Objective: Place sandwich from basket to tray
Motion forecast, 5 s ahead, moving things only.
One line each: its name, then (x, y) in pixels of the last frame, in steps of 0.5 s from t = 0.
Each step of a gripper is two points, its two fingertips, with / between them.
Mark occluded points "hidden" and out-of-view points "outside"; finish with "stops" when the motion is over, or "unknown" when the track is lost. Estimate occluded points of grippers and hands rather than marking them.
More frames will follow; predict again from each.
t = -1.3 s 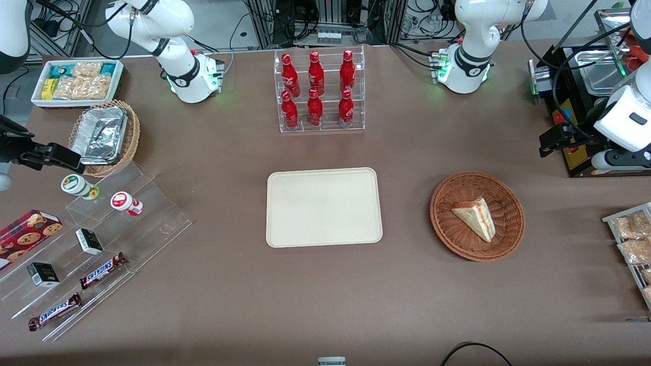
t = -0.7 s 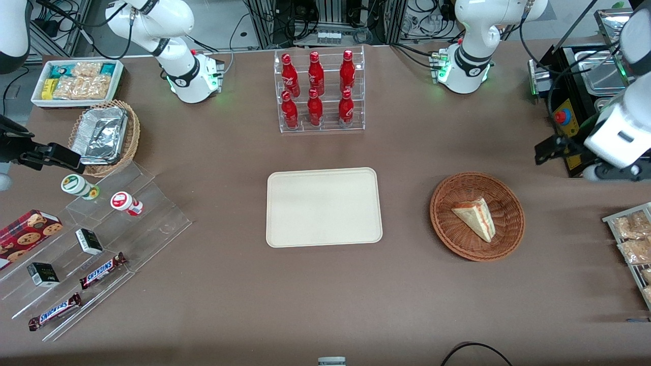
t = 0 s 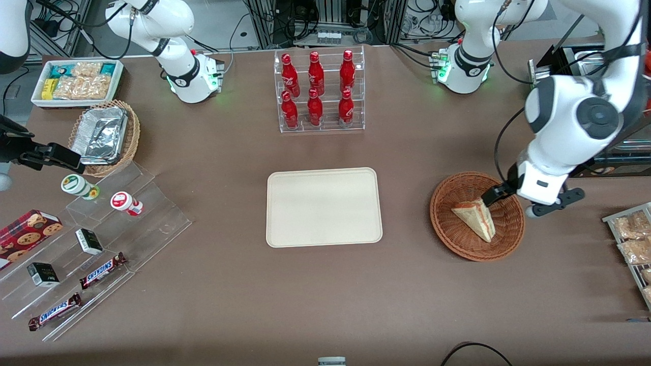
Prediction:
triangular sandwich: (476, 218) (476, 218) (476, 218) (476, 218) (474, 218) (432, 211) (389, 207) (344, 211) (337, 209) (329, 207) (323, 205)
gripper: (487, 203)/(516, 192) (474, 203)/(498, 190) (469, 211)/(492, 197) (472, 214)/(487, 204) (473, 213)/(479, 209) (455, 194)/(460, 192) (379, 187)/(384, 186) (341, 198)/(345, 198) (326, 198)/(330, 198) (320, 196)/(330, 196) (314, 201)/(344, 200)

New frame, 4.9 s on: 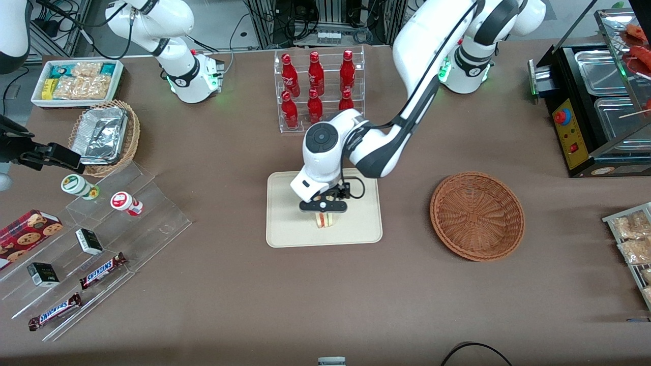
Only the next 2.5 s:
gripper: (313, 200)/(337, 200) (346, 200)/(379, 193) (415, 190)/(453, 181) (480, 174)/(521, 169) (516, 155)/(557, 153) (532, 151)/(573, 149)

